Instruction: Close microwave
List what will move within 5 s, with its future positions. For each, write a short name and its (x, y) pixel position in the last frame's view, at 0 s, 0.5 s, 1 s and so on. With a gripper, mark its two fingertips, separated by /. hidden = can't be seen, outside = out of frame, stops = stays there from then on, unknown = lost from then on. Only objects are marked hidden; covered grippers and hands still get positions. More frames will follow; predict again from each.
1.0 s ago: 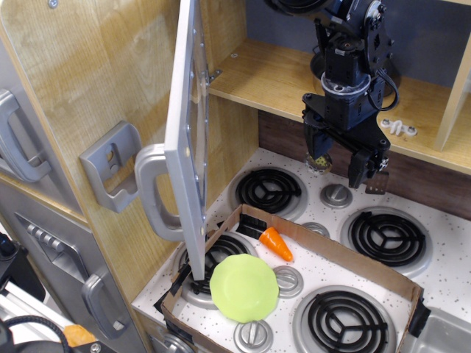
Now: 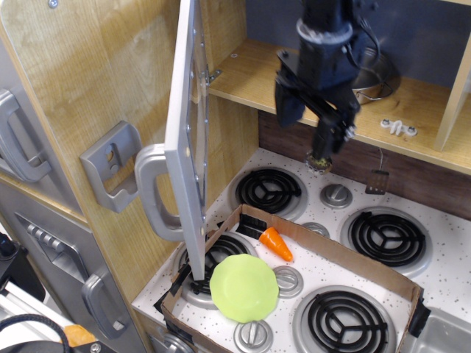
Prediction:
grey microwave door: (194, 110) (194, 110) (194, 110) (194, 110) (194, 110) (203, 110) (221, 110) (256, 103) (296, 92) (318, 78) (324, 65)
black robot gripper: (286, 124)/(321, 156) (227, 36)/(257, 69) (184, 0)/(208, 13) (127, 16)/(156, 52) (115, 54)/(144, 90) (143, 90)/(170, 120) (184, 109)/(210, 135) (230, 104)/(256, 128) (276, 99)/(302, 124) (300, 76)/(325, 101) (318, 58)/(339, 83)

